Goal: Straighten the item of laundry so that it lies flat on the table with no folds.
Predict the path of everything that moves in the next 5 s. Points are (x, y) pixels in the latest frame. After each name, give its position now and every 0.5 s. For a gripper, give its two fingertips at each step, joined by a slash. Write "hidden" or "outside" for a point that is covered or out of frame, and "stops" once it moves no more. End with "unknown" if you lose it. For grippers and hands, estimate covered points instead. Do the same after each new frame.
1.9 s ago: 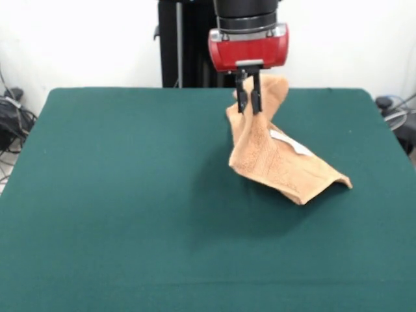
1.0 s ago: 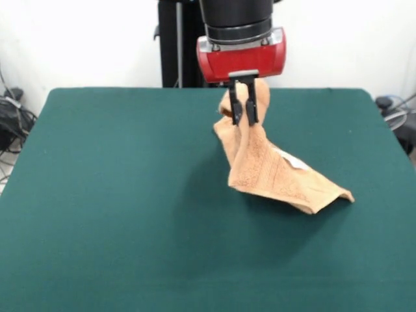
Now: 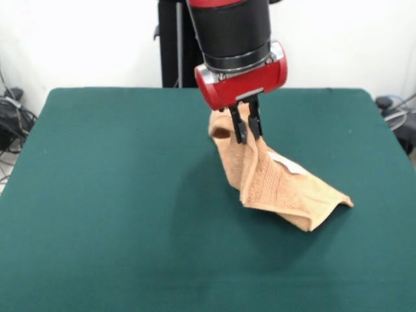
orange towel: (272, 174) (271, 177) (245, 206) (242, 211) stops
gripper: (255, 138)/(254, 139) (252, 143)/(252, 143) (260, 137)/(230, 148) (256, 126)/(224, 137) (279, 89)/(250, 98) (313, 73)/(289, 81) (313, 82)/(290, 89) (305, 103)/(283, 110) (308, 114)/(286, 119) (323, 139)/(300, 145) (315, 152)/(294, 158)

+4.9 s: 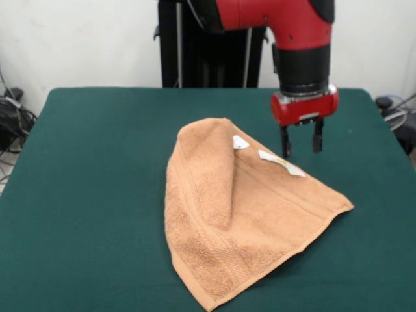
gripper: (319, 150)/(297, 156) (313, 153)/(293, 159) (314, 155)/(294, 161) (315, 151)/(295, 156) (313, 129)/(291, 133) (316, 128)/(294, 133) (332, 126)/(308, 131) (335, 130)/(311, 134) (342, 142)/(316, 147) (348, 151)/(322, 157) (344, 152)/(319, 157)

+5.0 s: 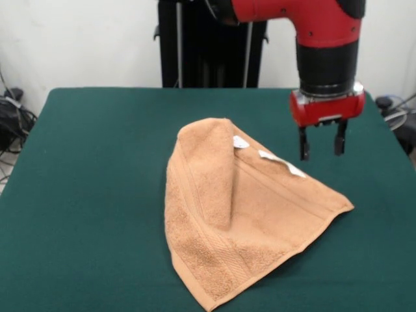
gripper: (338, 154)/(314, 159) (329, 162)/(307, 166) (323, 168)/(302, 173) (323, 167)/(301, 172) (303, 173)/(303, 173) (303, 172)/(303, 172) (302, 141)/(302, 141) (307, 122)/(300, 124) (312, 126)/(292, 130) (310, 144)/(289, 147) (297, 164)/(276, 167)

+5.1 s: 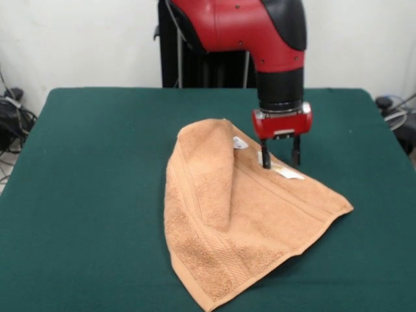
orange towel: (241, 212) (242, 213) (242, 213) (243, 207) (246, 196) (266, 182) (273, 181) stops
gripper: (298, 164)/(276, 167) (291, 167)/(279, 169) (284, 169)/(284, 169) (289, 165)/(289, 165) (309, 138)/(309, 138) (319, 108)/(319, 108) (329, 90)/(309, 94) (327, 81)/(307, 84) (324, 74)/(304, 76) (306, 71)/(285, 73) (289, 80)/(266, 82)

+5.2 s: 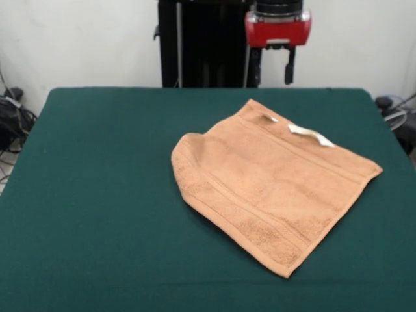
gripper: (289, 81)/(265, 82) (268, 89)/(244, 90) (233, 103)/(209, 104) (228, 116)/(203, 117) (237, 132)/(212, 134) (235, 144)/(209, 146) (229, 146)/(203, 149) (227, 147)/(201, 149) (214, 150)/(190, 153) (203, 150)/(180, 153) (213, 153)/(191, 156)

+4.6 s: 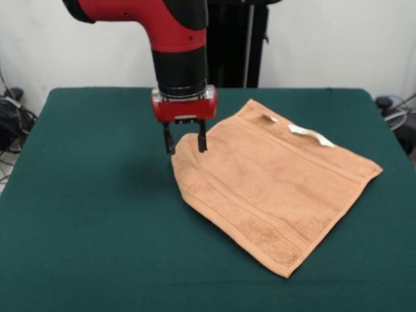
gripper: (203, 150)/(181, 153) (215, 154)/(193, 157) (222, 161)/(201, 164) (219, 162)/(197, 165) (209, 166)/(186, 168) (208, 164)/(184, 166) (205, 164)/(182, 165) (213, 167)/(192, 168) (215, 167)/(194, 169) stops

